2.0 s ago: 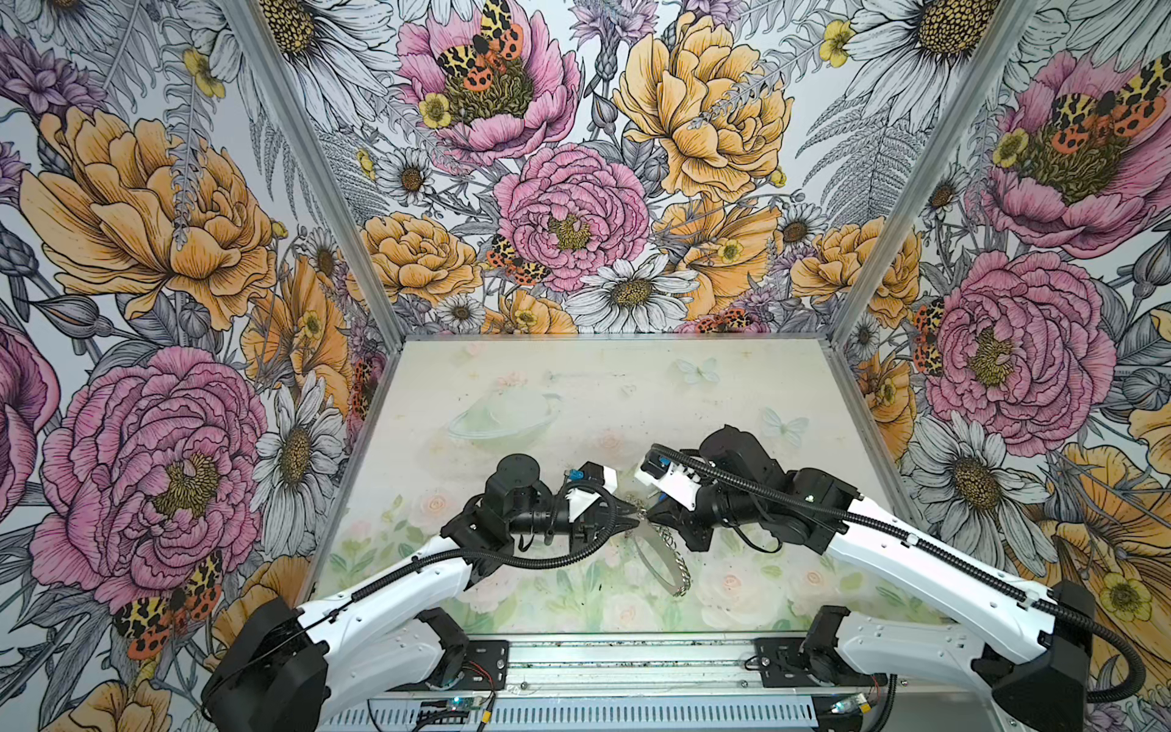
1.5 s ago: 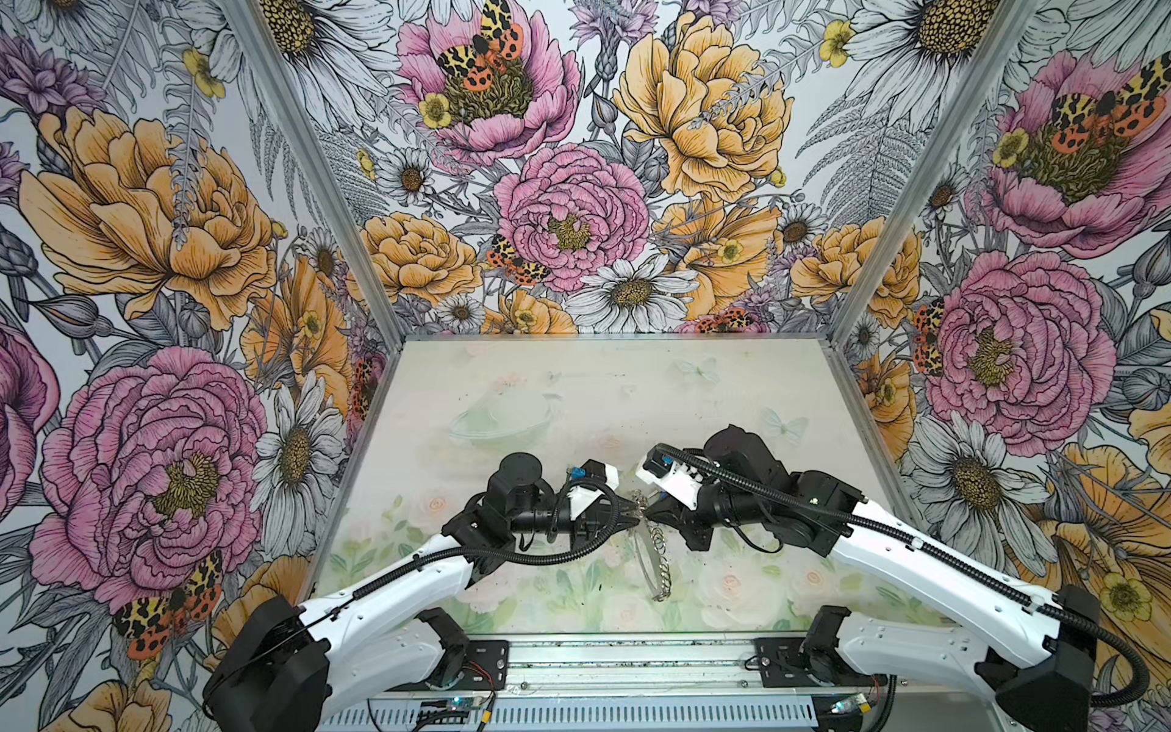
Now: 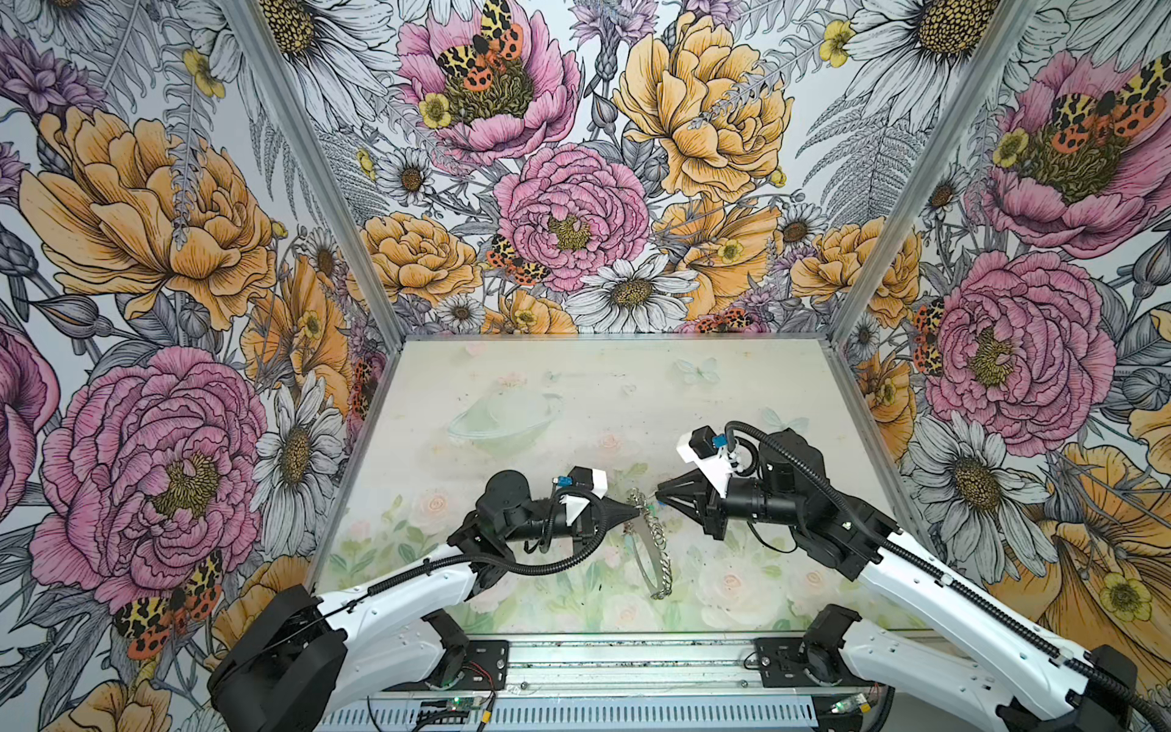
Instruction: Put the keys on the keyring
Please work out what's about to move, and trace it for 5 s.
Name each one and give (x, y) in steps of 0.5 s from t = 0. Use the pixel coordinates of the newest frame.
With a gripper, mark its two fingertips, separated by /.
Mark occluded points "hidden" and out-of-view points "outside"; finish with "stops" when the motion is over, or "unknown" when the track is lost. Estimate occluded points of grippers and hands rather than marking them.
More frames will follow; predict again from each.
large metal keyring: (651, 545) (646, 544) (653, 544) (647, 549) (641, 555) (636, 556) (625, 553) (644, 551) (650, 550) (645, 546) (638, 548)
robot's right gripper: (656, 495)/(658, 490) (646, 513)/(647, 509) (644, 510)/(644, 508) (644, 517)/(645, 516) (645, 518)/(645, 517) (647, 521)/(647, 520) (646, 526)/(646, 525) (651, 516)/(653, 511) stops

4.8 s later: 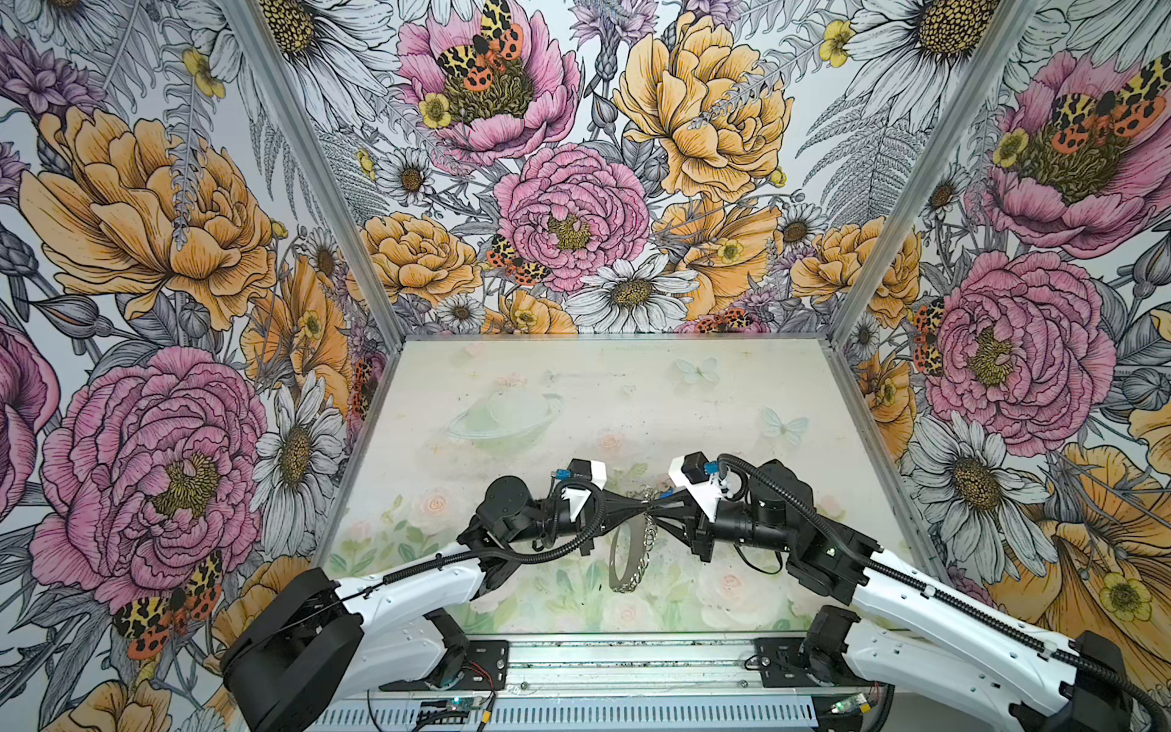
large metal keyring: (631, 544) (647, 555) (650, 559) (646, 558) (640, 556) (645, 548) (647, 556) (642, 550) (635, 540) (630, 522) (629, 498)
robot's left gripper: (646, 507)/(646, 507) (649, 516)/(649, 517) (644, 517)/(644, 517) (642, 519)/(642, 519) (643, 518)/(643, 519) (624, 494)/(628, 520) (630, 506)/(632, 520) (635, 513)/(637, 522) (638, 516)/(638, 516) (631, 485)/(631, 485) (609, 468)/(609, 468)
robot's right gripper: (645, 515)/(647, 507) (655, 510)/(657, 504) (654, 521)/(656, 513) (649, 522)/(650, 515) (645, 521)/(645, 520) (641, 509)/(641, 509) (647, 519)/(647, 519) (646, 519)/(646, 519) (647, 515)/(647, 514) (658, 490)/(670, 477) (673, 465)/(693, 458)

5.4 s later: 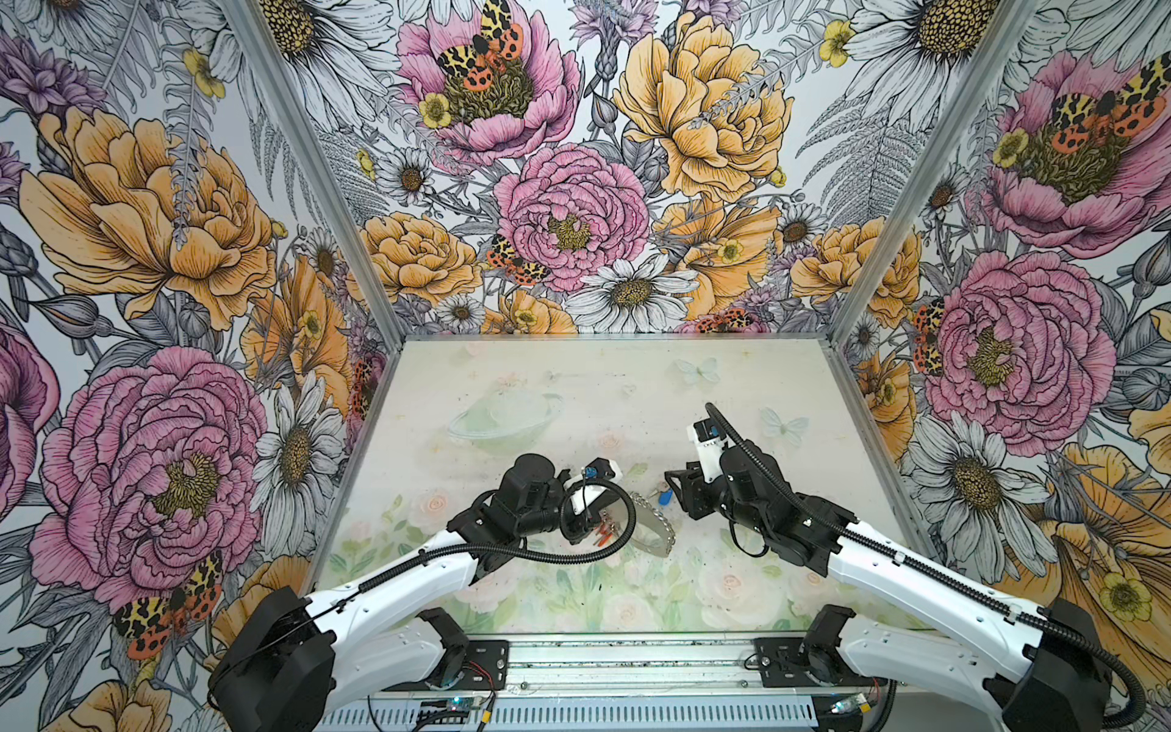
large metal keyring: (639, 523) (630, 538) (642, 554) (644, 554) (645, 539) (634, 524) (623, 508) (627, 510) (633, 518) stops
robot's left gripper: (618, 496)/(618, 496) (625, 503)/(625, 504) (635, 528)/(635, 528) (639, 527)/(639, 528) (642, 496)/(643, 496) (634, 469)/(634, 470) (590, 466)/(590, 466) (613, 493)/(613, 493) (635, 493)/(635, 493) (633, 492)/(633, 492) (629, 501)/(629, 501)
robot's right gripper: (666, 475)/(686, 468) (680, 469)/(702, 465) (680, 487)/(701, 489) (671, 502)/(691, 503) (680, 501)/(701, 500) (678, 474)/(698, 471) (679, 467)/(696, 468) (674, 466)/(691, 468) (646, 498)/(662, 496) (666, 482)/(680, 483) (677, 480)/(691, 483)

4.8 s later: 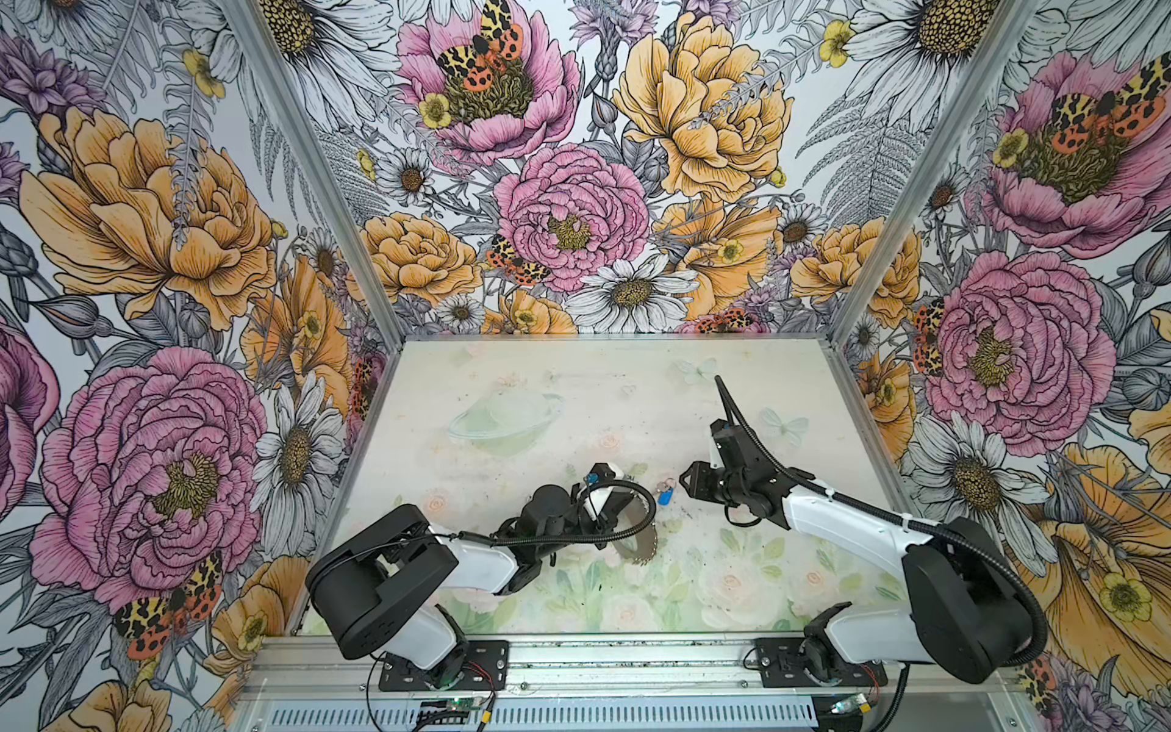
robot's right gripper: (680, 479)/(694, 482) (672, 477)/(686, 480) (656, 488)/(668, 489) (658, 483)/(669, 484) (655, 484)/(668, 485) (650, 485)/(659, 486) (650, 489)/(656, 489) (650, 492)/(663, 493) (649, 492)/(660, 492) (650, 492)/(655, 491) (647, 494)/(650, 494)

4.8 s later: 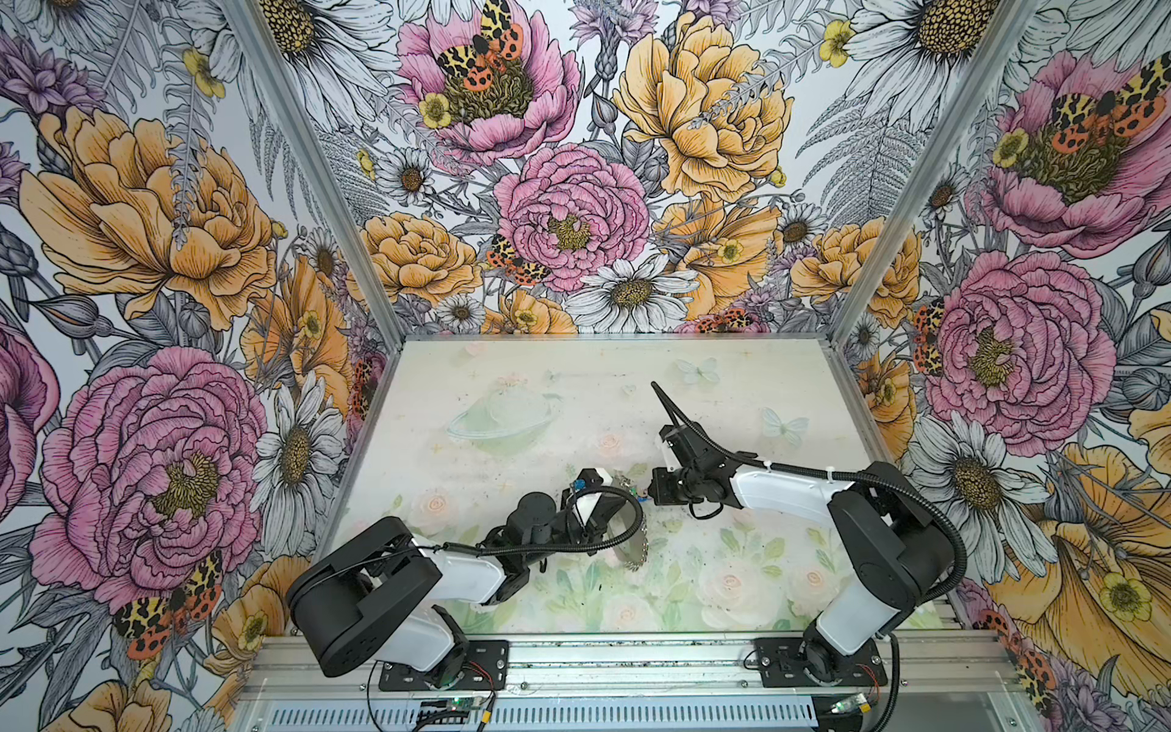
robot's right gripper: (648, 492)/(653, 492) (645, 495)/(648, 495) (645, 494)/(648, 494) (644, 493)/(646, 493) (644, 496)/(646, 496) (648, 480)/(648, 480) (658, 463)/(659, 463) (653, 473)/(654, 472) (639, 487)/(639, 487) stops

